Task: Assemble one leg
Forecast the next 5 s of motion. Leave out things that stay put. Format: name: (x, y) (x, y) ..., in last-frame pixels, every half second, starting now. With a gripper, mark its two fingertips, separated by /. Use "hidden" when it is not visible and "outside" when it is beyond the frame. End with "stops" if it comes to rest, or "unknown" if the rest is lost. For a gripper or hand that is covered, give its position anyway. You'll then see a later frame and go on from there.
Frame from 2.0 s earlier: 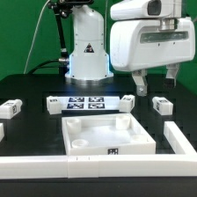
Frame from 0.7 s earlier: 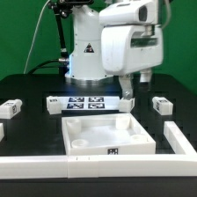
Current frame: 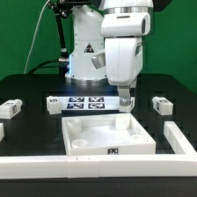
white square tabletop: (106, 135) (106, 135) (106, 135) (106, 135) (107, 136) (108, 137) (109, 137) (120, 133) (119, 136) (127, 140) (135, 141)
gripper: (126, 105)/(129, 98) (126, 110)/(116, 103) (124, 112)/(114, 105) (110, 122)/(103, 114) (110, 127)/(103, 117) (107, 123)/(106, 121) (106, 122)/(106, 122) (124, 117)/(124, 116) (122, 119)/(122, 118) (126, 124)/(126, 123) (136, 125)/(136, 124)

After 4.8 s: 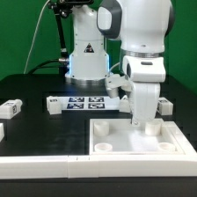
gripper: (135, 125)/(135, 123) (136, 126)/(135, 122) (138, 131)/(133, 119) (139, 124)/(135, 113) (139, 110)/(137, 100) (131, 110)/(144, 103) (134, 108)/(157, 104) (143, 106)/(166, 103) (151, 104)/(173, 101) (149, 101)/(170, 98) (149, 102)/(171, 100)

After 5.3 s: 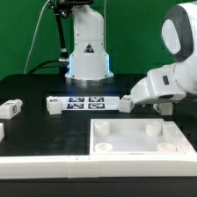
white table leg with tags: (163, 106) (161, 106) (160, 106) (159, 100) (159, 92) (161, 97) (159, 90) (155, 88) (151, 89) (149, 90) (151, 92)
gripper: (148, 105)/(170, 104) (151, 106)/(169, 105) (155, 106)/(165, 105) (155, 103)/(164, 101) (152, 93)/(162, 91) (156, 98)/(165, 96) (152, 88)/(162, 86) (152, 88)/(162, 87) (146, 87)/(157, 86) (141, 89)/(152, 88) (143, 89)/(155, 88)

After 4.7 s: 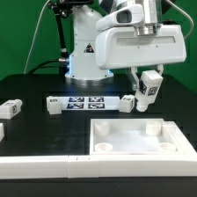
white table leg with tags: (149, 90) (153, 94) (161, 104) (159, 108) (166, 113) (171, 121) (171, 126) (171, 128) stops
gripper: (141, 89)/(152, 88) (145, 95)/(157, 93) (153, 105)/(166, 103) (149, 108)/(162, 107) (156, 112)/(169, 110) (163, 120)/(176, 118) (162, 126)/(175, 123) (162, 129)/(175, 127) (157, 130)/(180, 126) (154, 130)/(183, 125) (156, 117)/(185, 113)

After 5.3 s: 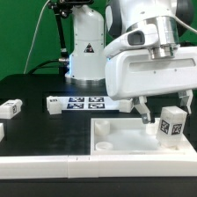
gripper: (152, 123)/(181, 117) (157, 119)/(185, 110) (161, 120)/(185, 112) (165, 118)/(179, 114) (161, 117)/(179, 115) (164, 116)/(180, 118) (168, 116)/(182, 118) (156, 117)/(193, 118) (154, 119)/(190, 115) (156, 121)/(181, 115) (162, 120)/(175, 117)

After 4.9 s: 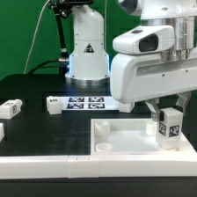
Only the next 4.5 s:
gripper: (162, 120)/(175, 117) (160, 120)/(176, 117) (160, 118)/(176, 119) (164, 117)/(175, 121) (153, 117)/(185, 121) (152, 120)/(191, 118) (154, 125)/(186, 120) (163, 124)/(177, 121) (160, 122)/(177, 122) (160, 121)/(174, 123)

